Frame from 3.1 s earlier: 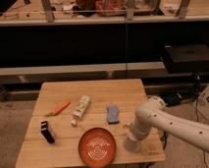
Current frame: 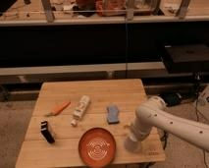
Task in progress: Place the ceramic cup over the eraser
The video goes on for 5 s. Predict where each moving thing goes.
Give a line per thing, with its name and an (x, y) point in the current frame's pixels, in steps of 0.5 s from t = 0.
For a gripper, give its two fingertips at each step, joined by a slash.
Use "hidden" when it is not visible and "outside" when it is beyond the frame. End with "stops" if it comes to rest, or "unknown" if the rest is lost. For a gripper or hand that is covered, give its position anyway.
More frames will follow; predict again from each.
robot's right gripper: (141, 149)/(125, 128) (141, 149)/(125, 128) (142, 150)/(126, 129) (141, 150)/(125, 129) (136, 147)/(125, 133) (131, 141)/(130, 139) (131, 140)/(130, 139) (132, 140)/(131, 138) (132, 138)/(131, 137) (132, 136)/(131, 135) (132, 135)/(131, 133)

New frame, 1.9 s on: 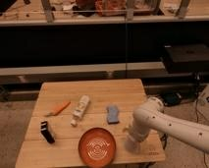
white ceramic cup: (133, 143) (133, 142) (133, 142) (132, 141) (132, 140) (132, 140) (132, 139) (132, 138) (132, 137) stops
robot's right gripper: (138, 148)/(125, 132) (132, 142)/(129, 138) (131, 140)/(130, 139) (132, 140)/(131, 139) (132, 138)/(131, 137) (132, 136)/(131, 135) (132, 135)/(131, 134) (132, 134)/(131, 133) (132, 132)/(131, 131) (132, 131)/(130, 130) (131, 129)/(130, 128)

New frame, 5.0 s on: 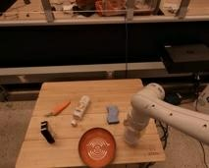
white ceramic cup: (132, 136) (130, 134) (127, 132) (125, 129) (123, 127) (120, 125) (118, 123) (115, 120) (113, 118) (111, 116) (108, 114)
robot's right gripper: (131, 129)/(130, 128) (133, 129)/(129, 126) (137, 132)/(124, 121) (133, 128)/(126, 122) (129, 124)/(126, 122) (127, 122)/(124, 120) (125, 120)/(122, 119) (121, 119)/(119, 117) (116, 117)/(114, 115) (110, 113)/(107, 112) (105, 110)/(103, 109)

